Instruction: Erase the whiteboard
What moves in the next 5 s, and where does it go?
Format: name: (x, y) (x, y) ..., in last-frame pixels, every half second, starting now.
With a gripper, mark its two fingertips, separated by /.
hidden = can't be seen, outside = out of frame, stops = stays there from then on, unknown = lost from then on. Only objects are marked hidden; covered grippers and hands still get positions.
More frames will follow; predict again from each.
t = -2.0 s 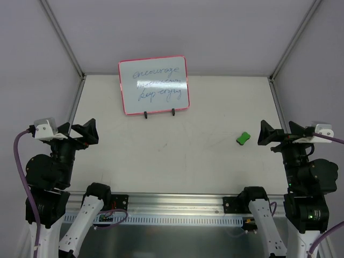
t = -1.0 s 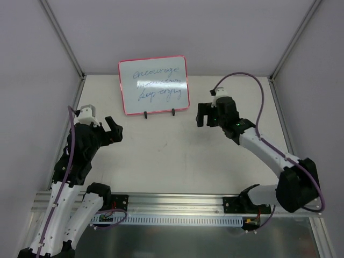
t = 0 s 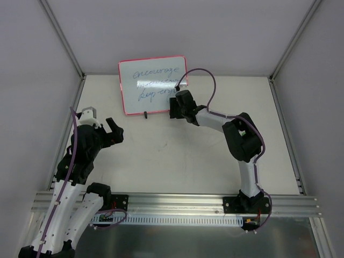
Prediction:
pink-framed whiteboard: (154, 85) (154, 85) (154, 85) (154, 85) (155, 89) (153, 109) (150, 129) stops
robot's right gripper: (170, 113)/(178, 112) (169, 108)/(175, 108) (172, 110)/(176, 110) (171, 111)/(174, 111) (173, 114)/(174, 113) (178, 132)/(179, 131) (180, 147)/(182, 146) (188, 136)/(204, 131) (236, 131)/(251, 142) (241, 133)/(250, 142) (241, 136)/(246, 141)

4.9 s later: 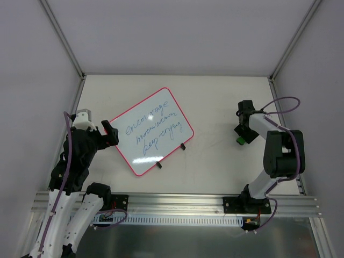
green bone-shaped eraser: (243, 138) (242, 138) (204, 123) (176, 123) (168, 123) (165, 121) (163, 117) (161, 113) (137, 131) (152, 117) hidden
robot's left gripper: (97, 133)/(117, 130) (97, 134)/(117, 130) (100, 134)/(120, 131) (97, 118)/(116, 118) (107, 112)/(119, 114) (118, 112)/(123, 113) (123, 113)/(125, 113) (124, 113)/(125, 114) (124, 114)/(125, 115) stops
robot's right gripper: (241, 135)/(247, 141) (241, 135)/(244, 139) (202, 117)/(207, 117) (175, 126)/(179, 123) (168, 126)/(171, 123) (165, 125)/(169, 121) (163, 120)/(167, 117) (163, 115)/(168, 112) (134, 133)/(138, 129) (148, 118)/(152, 116) (154, 110)/(159, 108)

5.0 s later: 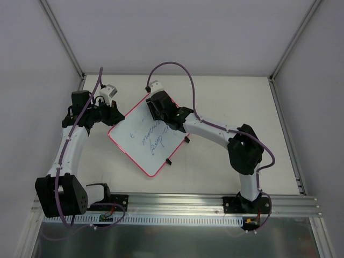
green bone-shaped eraser: hidden hidden hidden hidden hidden hidden hidden (159, 103) (162, 101) (167, 101) (159, 99)
robot's right gripper: (152, 111)/(157, 109) (129, 135)/(133, 132) (142, 129)/(147, 126) (157, 115)/(162, 114) (130, 140)/(134, 136) (146, 118)/(150, 115) (173, 108)/(178, 107) (162, 106)/(166, 105) (159, 103)/(164, 101) (168, 103)/(173, 102) (157, 101)/(162, 100)

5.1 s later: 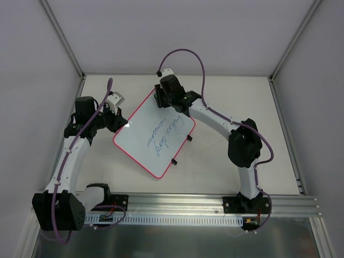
green bone-shaped eraser: (157, 99) hidden (175, 106) (180, 113) (160, 125) (149, 130) (175, 109) (180, 113) (152, 132) (141, 143) hidden
robot's right gripper: (158, 100)/(163, 99) (171, 100)/(176, 100) (153, 107)/(158, 105) (179, 116)/(184, 115) (154, 129)/(158, 126) (150, 130)/(155, 127) (175, 112)/(179, 111) (181, 114)/(186, 114) (156, 127)/(160, 125) (144, 145)/(148, 142) (170, 141)/(175, 140)

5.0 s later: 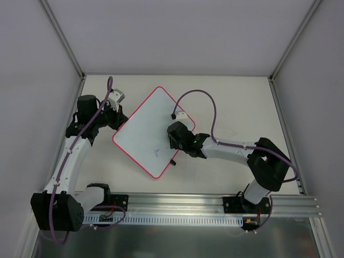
green bone-shaped eraser: hidden (146, 146) hidden hidden (142, 156) (168, 142) (160, 129) (172, 126) (177, 131) (175, 130) (171, 122)
robot's left gripper: (129, 118)/(129, 118) (128, 117)/(128, 117) (128, 117)/(128, 117) (128, 117)/(128, 117) (129, 117)/(129, 117) (132, 120)/(132, 120) (132, 120)/(132, 120) (130, 119)/(132, 120) (125, 109)/(134, 114) (136, 113)/(136, 113) (136, 114)/(136, 114)
robot's right gripper: (170, 141)/(175, 140) (146, 149)/(150, 147) (157, 150)/(162, 149) (159, 150)/(164, 149) (140, 159)/(144, 157) (168, 144)/(173, 143) (160, 132)/(165, 130) (170, 127)/(175, 127) (177, 133)/(182, 132) (176, 134)/(181, 133) (167, 123)/(172, 122)

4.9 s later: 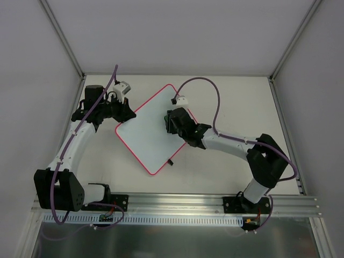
green bone-shaped eraser: (168, 121) (182, 124) (185, 126) (186, 128) (181, 122) (183, 118) (189, 124) (181, 118) (174, 106) (190, 111) (216, 122)
robot's right gripper: (167, 123)/(172, 123) (182, 126)/(187, 128) (172, 127)/(177, 128) (182, 130)/(186, 132) (180, 125)/(184, 126) (178, 115)/(182, 116) (191, 127)/(195, 128) (168, 115)/(173, 115) (165, 99)/(170, 100) (188, 121)/(193, 122) (223, 118)/(228, 120)

